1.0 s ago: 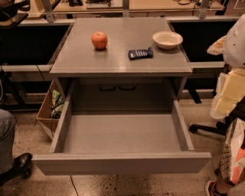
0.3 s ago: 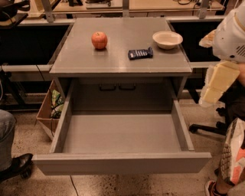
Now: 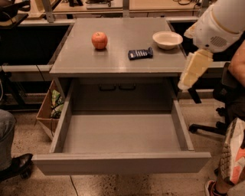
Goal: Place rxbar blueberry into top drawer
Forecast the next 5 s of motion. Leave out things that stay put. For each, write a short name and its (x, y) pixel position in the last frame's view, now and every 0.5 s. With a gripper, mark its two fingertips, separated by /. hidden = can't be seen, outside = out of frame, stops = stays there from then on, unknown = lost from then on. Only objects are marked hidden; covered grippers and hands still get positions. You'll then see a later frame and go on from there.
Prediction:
dark blue snack bar: (140, 54) (140, 54) (140, 54) (140, 54) (140, 54) (140, 54) (140, 54) (140, 54) (140, 54) (137, 55) (134, 57)
robot gripper: (183, 87)/(186, 34) (170, 78)/(176, 30) (167, 77)/(175, 30) (150, 66)/(160, 34) (139, 62)/(151, 38) (132, 62)/(144, 43) (124, 62)/(137, 47) (127, 61)/(139, 47) (130, 62)/(141, 49) (132, 59)/(136, 52) (132, 59)/(134, 54)

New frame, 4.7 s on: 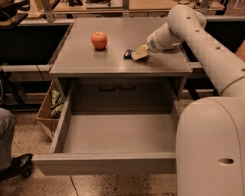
dark blue snack bar: (136, 56) (133, 57) (132, 61) (132, 70) (129, 92) (127, 113) (125, 125) (123, 135) (122, 136) (122, 135) (122, 132)
robot gripper: (133, 58)/(135, 53) (131, 59)/(133, 54) (131, 64)/(133, 59) (130, 74)/(132, 67) (126, 96)/(129, 88) (124, 117)/(128, 109) (122, 130)/(125, 122) (121, 139)/(124, 132) (120, 140)/(124, 134) (120, 138)/(123, 132) (119, 134)/(123, 128)

